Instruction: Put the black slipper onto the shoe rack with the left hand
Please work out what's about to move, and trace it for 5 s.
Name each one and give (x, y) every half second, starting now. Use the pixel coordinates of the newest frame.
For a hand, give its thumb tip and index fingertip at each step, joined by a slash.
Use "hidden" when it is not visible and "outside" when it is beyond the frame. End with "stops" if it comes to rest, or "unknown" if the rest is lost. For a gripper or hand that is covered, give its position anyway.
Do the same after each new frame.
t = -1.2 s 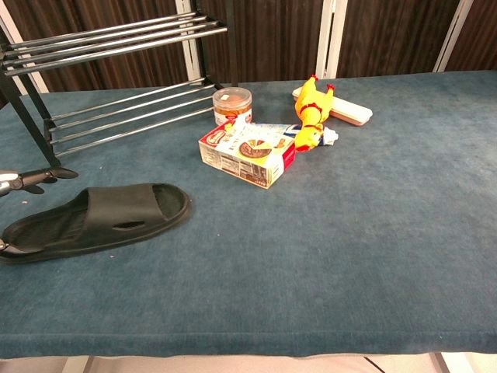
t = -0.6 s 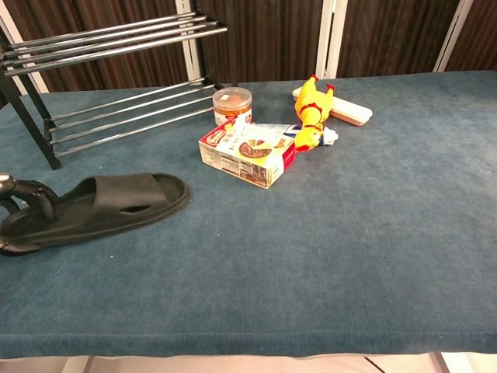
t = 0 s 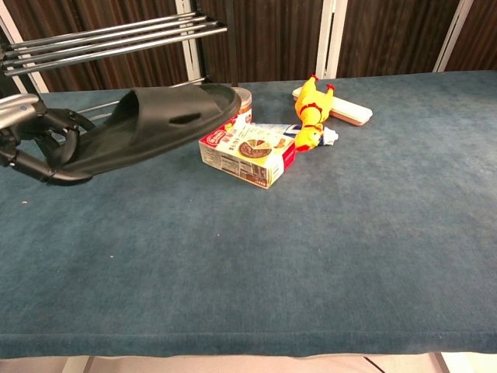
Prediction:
black slipper: (149, 128) (166, 70) (168, 21) (130, 3) (114, 3) (113, 13) (120, 19) (129, 23) (136, 22) (136, 16) (139, 17)
left robot hand: (91, 177)/(64, 162) (127, 112)/(101, 98) (146, 53)/(121, 37) (126, 22)/(102, 7) (116, 20)/(90, 6) (108, 35)/(82, 19) (113, 34)/(84, 27) (123, 29)/(91, 32) (138, 31)/(104, 33) (144, 31)/(114, 31) (157, 39)/(130, 30)

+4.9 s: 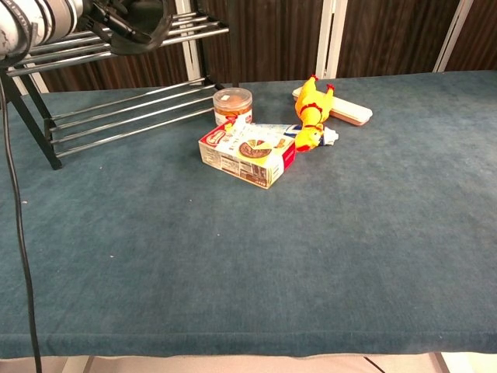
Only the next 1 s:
left robot hand: (151, 40)/(124, 33) (182, 37)/(154, 19) (169, 31)/(148, 10)

